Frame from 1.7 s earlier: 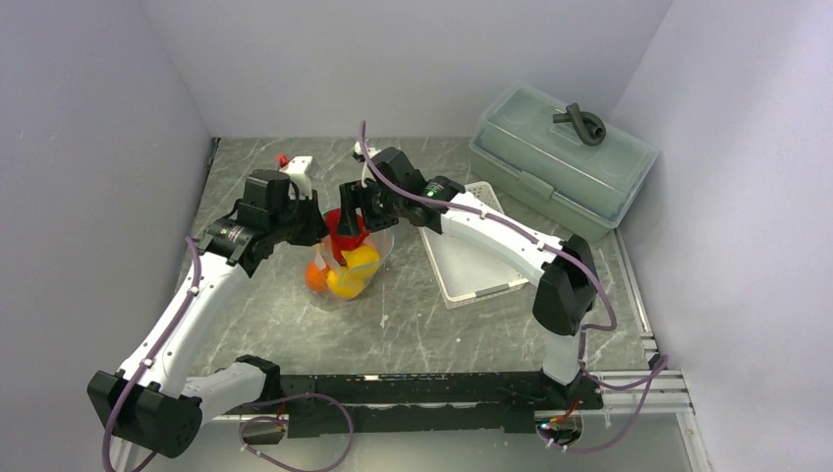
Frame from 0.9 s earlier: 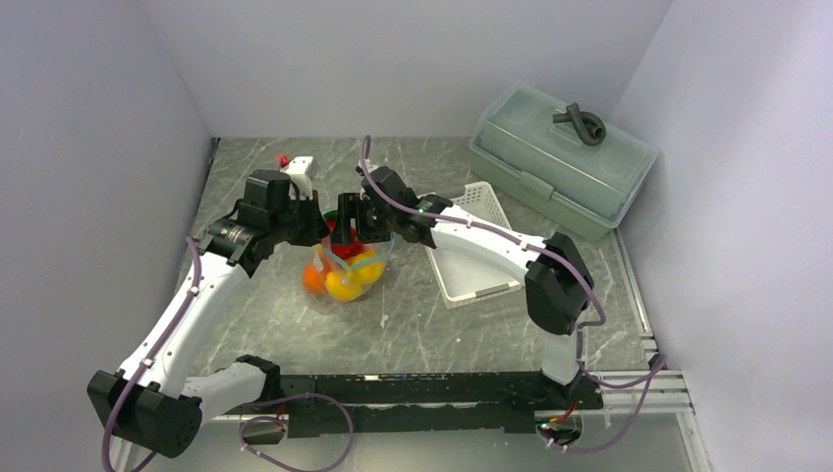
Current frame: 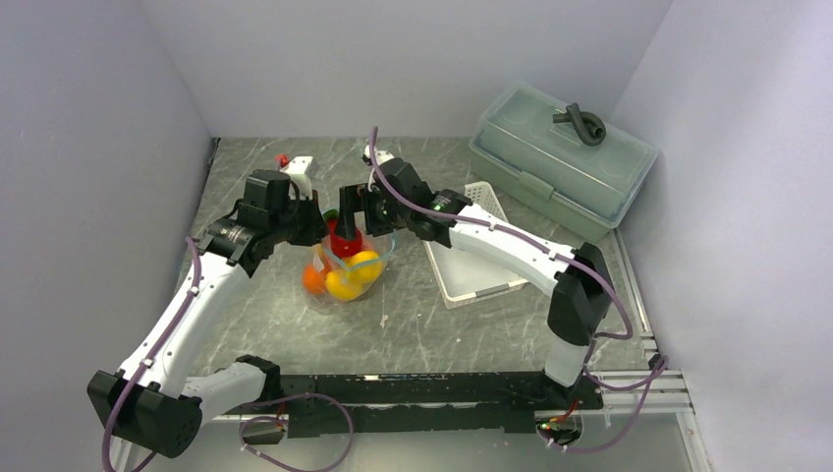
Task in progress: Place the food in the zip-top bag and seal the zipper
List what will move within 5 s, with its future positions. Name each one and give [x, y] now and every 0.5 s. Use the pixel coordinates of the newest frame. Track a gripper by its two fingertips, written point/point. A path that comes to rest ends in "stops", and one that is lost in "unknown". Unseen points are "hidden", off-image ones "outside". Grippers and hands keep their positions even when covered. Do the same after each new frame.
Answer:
clear zip-top bag with toy food: [346, 262] [345, 261] [344, 257] [340, 255] [337, 253] [336, 252] [340, 255] [335, 252] [348, 255] [355, 264] [367, 287]
red bell pepper: [344, 237] [342, 236] [341, 235] [337, 231] [333, 227] [331, 225] [341, 227] [338, 226] [341, 230] [342, 240] [342, 274]
robot's left gripper: [329, 230]/[329, 230] [327, 229]/[327, 229] [324, 226]/[324, 226] [313, 217]/[313, 217] [307, 213]/[307, 213] [313, 214]/[313, 214] [326, 216]/[326, 216] [326, 216]/[326, 216] [323, 220]/[325, 215] [311, 226]/[332, 204] [319, 211]/[347, 209]
robot's right gripper: [336, 232]/[370, 224] [346, 234]/[378, 218] [364, 249]/[392, 226] [370, 259]/[394, 235] [361, 269]/[384, 245] [349, 269]/[375, 250] [341, 261]/[366, 249] [351, 249]/[352, 249] [360, 251]/[361, 250] [371, 257]/[371, 255] [377, 267]/[377, 266]

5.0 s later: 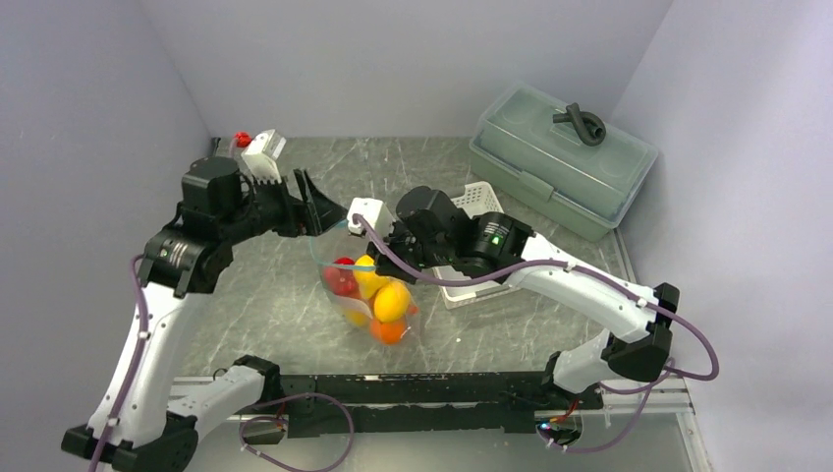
clear zip-top bag with toy food: [368, 289] [368, 313] [360, 323] [350, 319] [349, 317] [354, 316] [352, 316] [350, 318] [351, 320] stops
red bell pepper: [342, 278] [341, 306] [331, 323] [320, 321] [321, 322] [329, 323] [328, 322] [327, 324] [327, 326] [326, 330] [332, 331]
robot's left gripper: [319, 210]/[347, 211] [341, 230]/[356, 257] [360, 250]/[358, 287] [361, 264]/[356, 301] [358, 267]/[359, 292] [358, 271]/[359, 286] [360, 282]/[360, 282] [360, 286]/[360, 286] stops
robot's right gripper: [378, 269]/[378, 268] [386, 287]/[386, 286] [375, 292]/[374, 291] [356, 278]/[356, 276] [358, 275]/[358, 273] [367, 271]/[367, 270] [373, 273]/[373, 270] [388, 290]/[393, 248] [382, 300]/[384, 258] [373, 298]/[373, 272] [371, 287]/[371, 287]

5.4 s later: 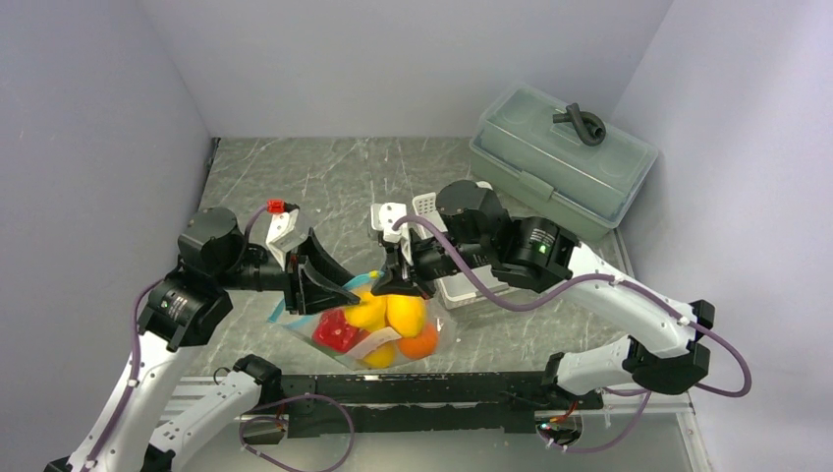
clear zip-top bag with toy food: [367, 322] [364, 322] [362, 322] [361, 323] [361, 323] [361, 321] [371, 313] [386, 294] [402, 280] [415, 266] [427, 254]
red bell pepper: [337, 330] [336, 331] [334, 333] [333, 334] [333, 334] [334, 332] [342, 323] [359, 307] [377, 296] [392, 279] [405, 264]
robot's left gripper: [360, 282]/[360, 297] [363, 274]/[362, 294] [363, 273]/[362, 289] [364, 276]/[364, 284] [364, 277]/[364, 281] [363, 280]/[363, 280] stops
robot's right gripper: [372, 290]/[372, 290] [366, 294]/[366, 294] [362, 295]/[362, 295] [361, 295]/[361, 294] [360, 295]/[360, 294] [360, 294]/[360, 294] [365, 285]/[365, 285] [388, 260]/[388, 260] [410, 236]/[410, 236] [427, 212]/[427, 212] [449, 194]/[449, 194]

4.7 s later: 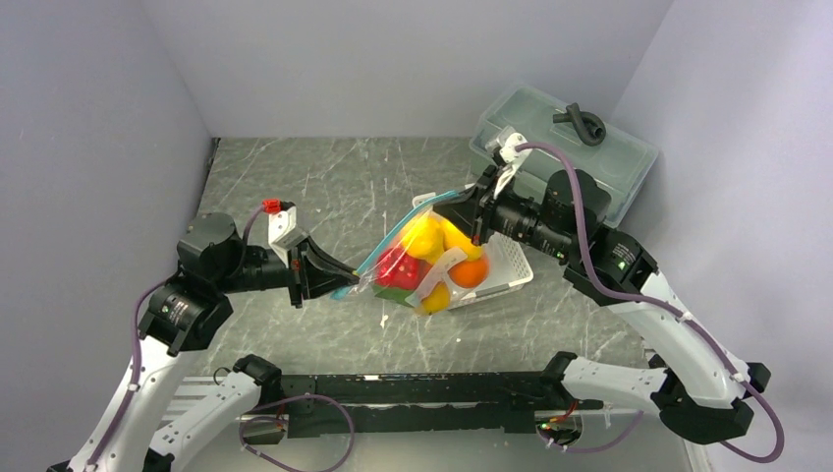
clear zip-top bag with toy food: [420, 258] [432, 251] [436, 245] [439, 227] [417, 238] [410, 253] [401, 285] [395, 299] [397, 300] [397, 294] [388, 283]
red bell pepper: [398, 270] [410, 260] [413, 251] [409, 221] [385, 226] [375, 250] [367, 288] [363, 307] [362, 307] [361, 302] [356, 291]
robot's left gripper: [358, 277]/[358, 277] [357, 277]/[357, 277] [356, 272]/[357, 275] [342, 249]/[359, 282] [336, 241]/[358, 274] [337, 238]/[358, 273] [348, 244]/[363, 283] [359, 262]/[366, 301] [364, 272]/[368, 298] [367, 282]/[367, 282] [364, 272]/[364, 272]
robot's right gripper: [437, 202]/[437, 202] [459, 189]/[459, 189] [460, 189]/[460, 189] [455, 180]/[455, 180] [432, 194]/[432, 193] [410, 217]/[410, 217] [397, 249]/[397, 249] [395, 261]/[395, 261] [394, 258]/[394, 258] [394, 258]/[394, 257] [397, 245]/[398, 242]

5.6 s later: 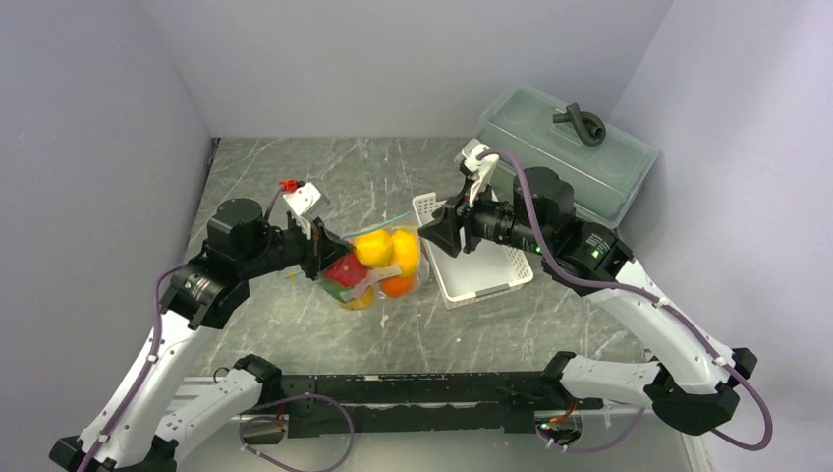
clear zip-top bag with toy food: [368, 262] [349, 231] [327, 213] [320, 199] [331, 204] [349, 234] [355, 248] [362, 261] stops
red bell pepper: [345, 271] [333, 241] hidden hidden hidden [349, 254] [348, 266] [348, 279] [348, 285] [348, 289] [349, 292]
robot's left gripper: [353, 246]/[353, 246] [337, 217]/[337, 217] [321, 191]/[321, 191] [311, 175]/[311, 175] [345, 205]/[345, 205] [365, 247]/[365, 247] [363, 265]/[375, 270] [360, 236]/[376, 242] [350, 239]/[351, 239] [346, 271]/[346, 271] [343, 255]/[348, 256]
robot's right gripper: [420, 229]/[432, 214] [434, 225]/[450, 212] [440, 227]/[456, 215] [438, 233]/[454, 221] [438, 236]/[454, 223] [437, 237]/[453, 223] [435, 238]/[454, 222] [437, 235]/[453, 222] [442, 233]/[453, 224] [440, 233]/[452, 224] [435, 235]/[449, 225]

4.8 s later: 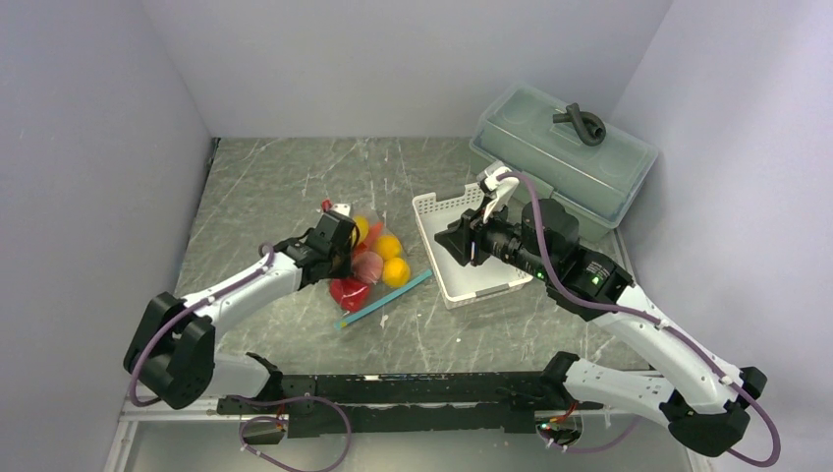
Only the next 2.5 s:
robot's left gripper: [345, 268]/[345, 268] [337, 236]/[354, 237] [319, 214]/[359, 221] [279, 214]/[319, 211] [285, 223]/[323, 224] [290, 224]/[327, 229]
robot's right gripper: [436, 235]/[448, 225] [433, 236]/[452, 222] [430, 233]/[458, 218] [481, 203]/[516, 204] [484, 221]/[520, 221] [481, 223]/[515, 216]

